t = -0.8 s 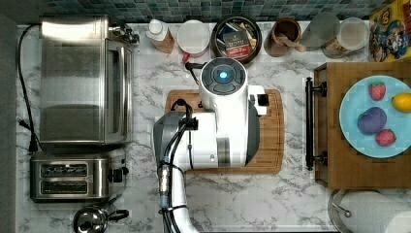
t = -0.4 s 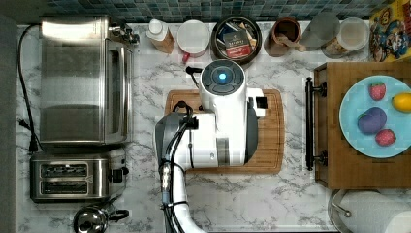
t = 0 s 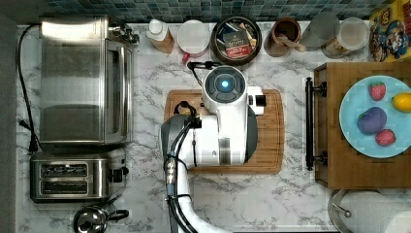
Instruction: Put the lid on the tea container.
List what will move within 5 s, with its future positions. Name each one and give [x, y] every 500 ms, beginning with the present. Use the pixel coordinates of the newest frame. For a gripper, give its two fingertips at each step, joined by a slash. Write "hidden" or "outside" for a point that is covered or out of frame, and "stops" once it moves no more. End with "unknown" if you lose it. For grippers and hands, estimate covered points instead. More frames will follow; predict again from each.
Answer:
round wooden lid: hidden [226, 105] [227, 96] [229, 84] [232, 59] [239, 39] hidden hidden hidden hidden hidden
gripper: [230, 121]/[220, 111] [232, 111]/[221, 102] [234, 103]/[224, 93] [236, 91]/[226, 80] [241, 63]/[230, 52] [251, 41]/[240, 29] [253, 34]/[243, 23] [248, 45]/[238, 35] [244, 42]/[234, 32] stops

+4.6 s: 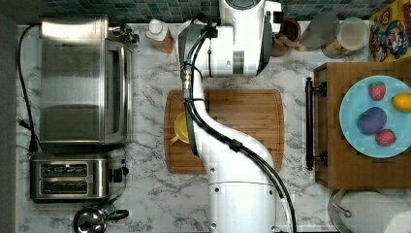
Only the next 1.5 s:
gripper: [246, 42]/[236, 31] [245, 41]/[235, 29] [247, 53]/[228, 33] [247, 50]/[227, 29]

